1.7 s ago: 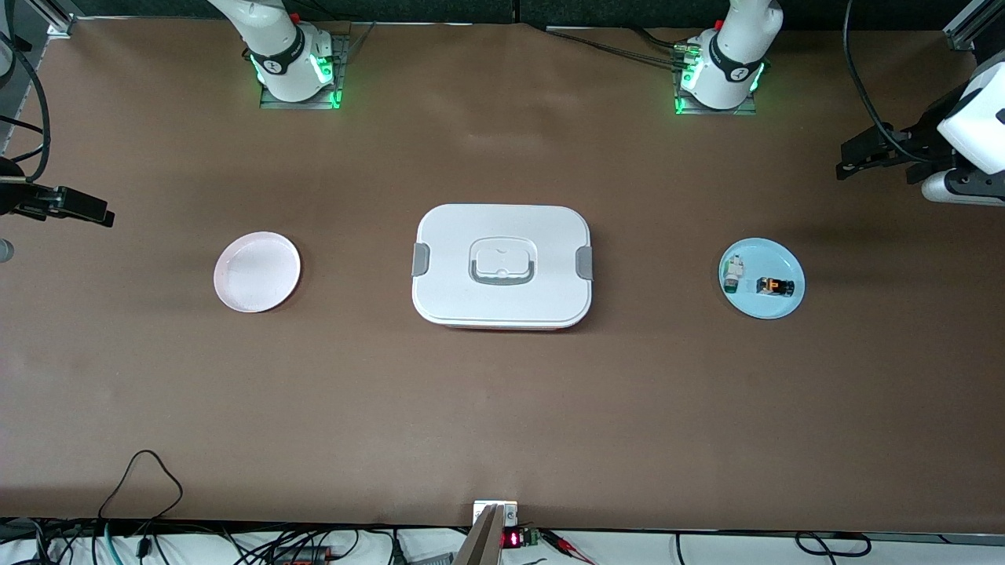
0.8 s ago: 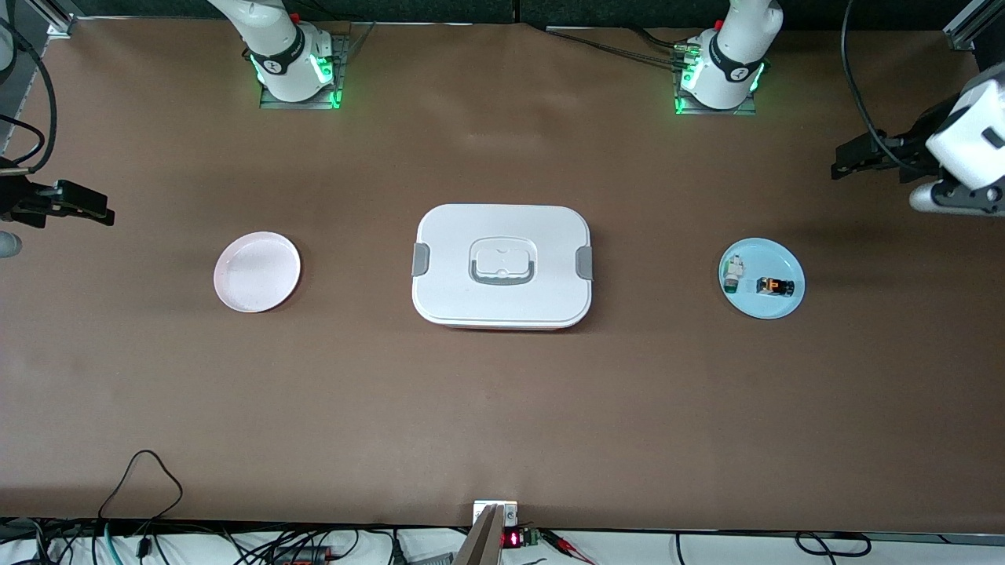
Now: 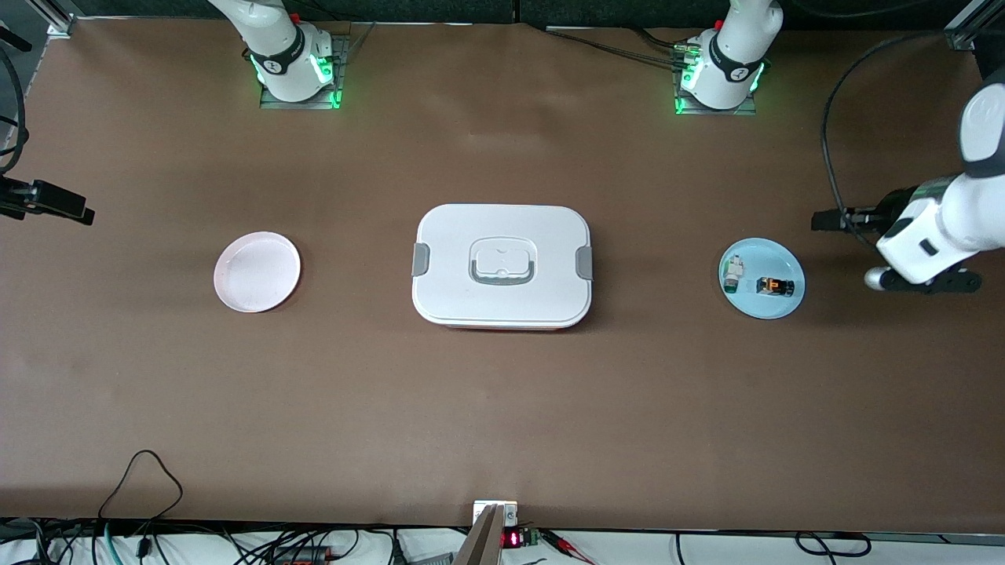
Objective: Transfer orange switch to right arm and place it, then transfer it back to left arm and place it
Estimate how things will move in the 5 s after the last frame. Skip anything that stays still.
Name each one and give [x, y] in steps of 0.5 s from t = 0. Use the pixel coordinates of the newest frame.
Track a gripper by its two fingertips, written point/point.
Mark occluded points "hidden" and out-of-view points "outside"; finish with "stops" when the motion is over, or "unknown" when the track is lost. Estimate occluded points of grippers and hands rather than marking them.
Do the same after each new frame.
orange and black switch: [776, 287] [776, 287] [776, 287] [776, 287] [776, 287] [776, 287] [774, 286] [769, 281] [752, 263] [688, 222] [619, 179]
robot's left gripper: [814, 224]/[869, 225] [787, 265]/[837, 267] [778, 280]/[825, 285] [773, 278]/[816, 282] [765, 281]/[807, 284] [754, 284]/[794, 287] [751, 281]/[788, 285] [751, 277]/[781, 283] [749, 258]/[780, 265] [688, 214]/[718, 213] [610, 169]/[640, 156]
robot's right gripper: [26, 213]/[89, 218] [21, 209]/[85, 212] [52, 216]/[117, 215] stops

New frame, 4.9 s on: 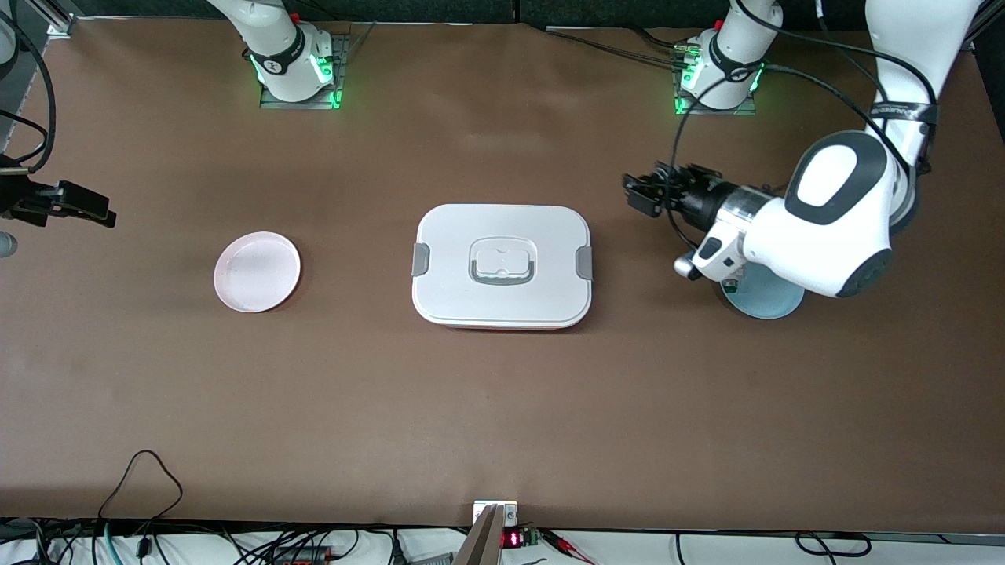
orange and black switch: [636, 190] [550, 137] [475, 99] [437, 127] [419, 144] stops
robot's left gripper: [623, 178]/[653, 167] [551, 120]/[584, 99] [455, 94]/[485, 60] [420, 134]/[442, 90] [394, 148]/[412, 103] [396, 152]/[413, 107] [402, 159]/[418, 113] stops
robot's right gripper: [47, 220]/[110, 221] [75, 197]/[126, 192] [140, 202]/[167, 190] [205, 204]/[210, 186] [273, 205]/[265, 188] [317, 190]/[307, 170] [370, 185]/[358, 163] [395, 172]/[381, 145] [400, 170]/[383, 145] [404, 168]/[387, 143] [419, 167]/[400, 142]

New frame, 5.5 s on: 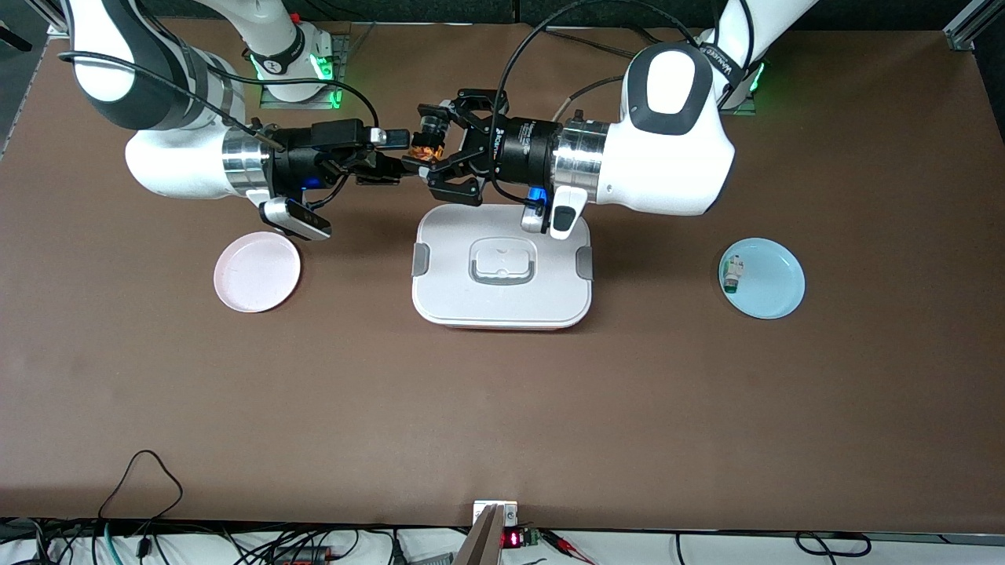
robot's left gripper: [402, 159]/[418, 113] [402, 159]/[418, 113] [402, 159]/[418, 113] [402, 159]/[418, 113] [402, 158]/[418, 112] [401, 158]/[418, 112] [401, 158]/[418, 112] [402, 159]/[418, 111] [404, 166]/[426, 106] [404, 166]/[426, 106] [433, 186]/[453, 125]
robot's right gripper: [428, 165]/[411, 139] [437, 163]/[422, 139] [441, 161]/[427, 138] [443, 157]/[435, 141] stops

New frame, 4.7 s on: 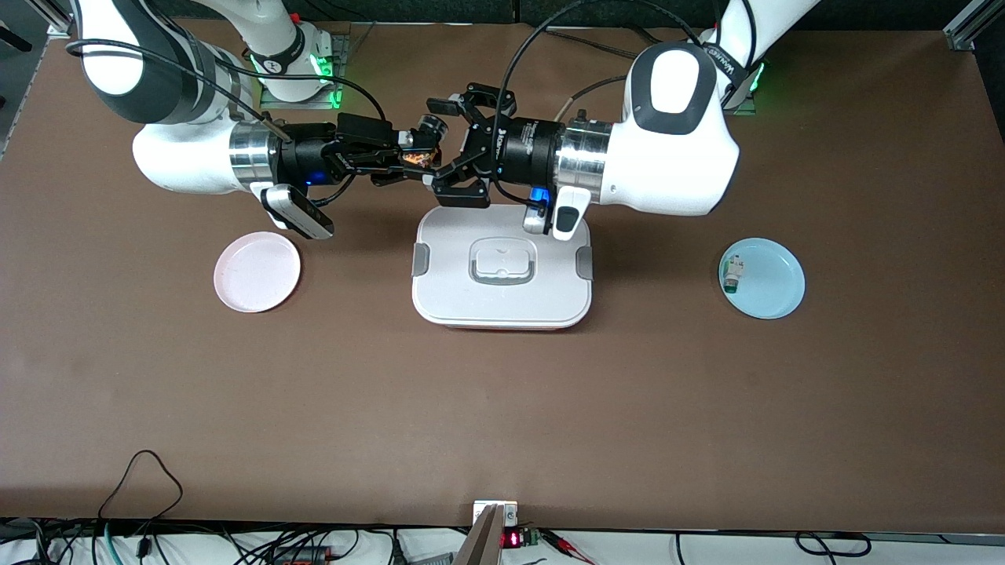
orange and black switch: [421, 149] [419, 148] [403, 162] [349, 184] [298, 205] [257, 226] [215, 246] hidden hidden hidden hidden
robot's left gripper: [406, 169]/[427, 108] [446, 177]/[470, 120] [533, 119]/[576, 95] [680, 127]/[731, 127] [742, 153]/[797, 157] [788, 181]/[842, 185] [812, 181]/[874, 186] [824, 197]/[887, 207] [836, 209]/[901, 218] [841, 209]/[907, 222] [846, 209]/[916, 223]
robot's right gripper: [441, 156]/[436, 143] [439, 156]/[433, 142] [421, 171]/[418, 157] [368, 193]/[371, 180] [288, 213]/[296, 199] [227, 231]/[235, 216] [208, 257]/[215, 242] [218, 262]/[224, 247] [233, 277]/[239, 263] [248, 280]/[253, 266] [256, 276]/[260, 262]

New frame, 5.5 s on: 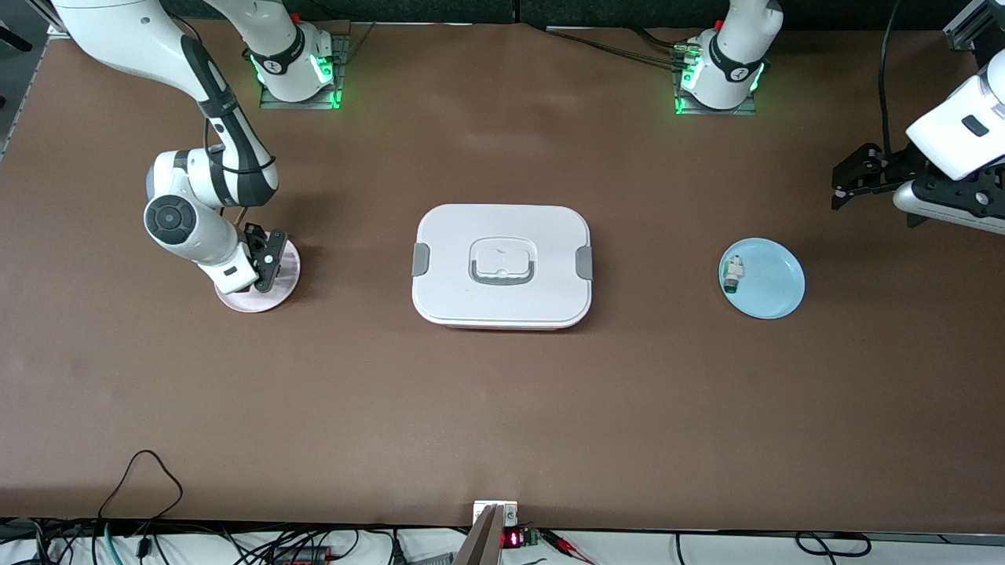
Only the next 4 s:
robot's right gripper: [253, 280]/[262, 256] [238, 278]/[262, 243] [211, 265]/[250, 239] [171, 232]/[221, 219] [115, 213]/[180, 203] [19, 222]/[86, 228] [27, 226]/[90, 232] [33, 193]/[97, 198] [34, 178]/[98, 185]

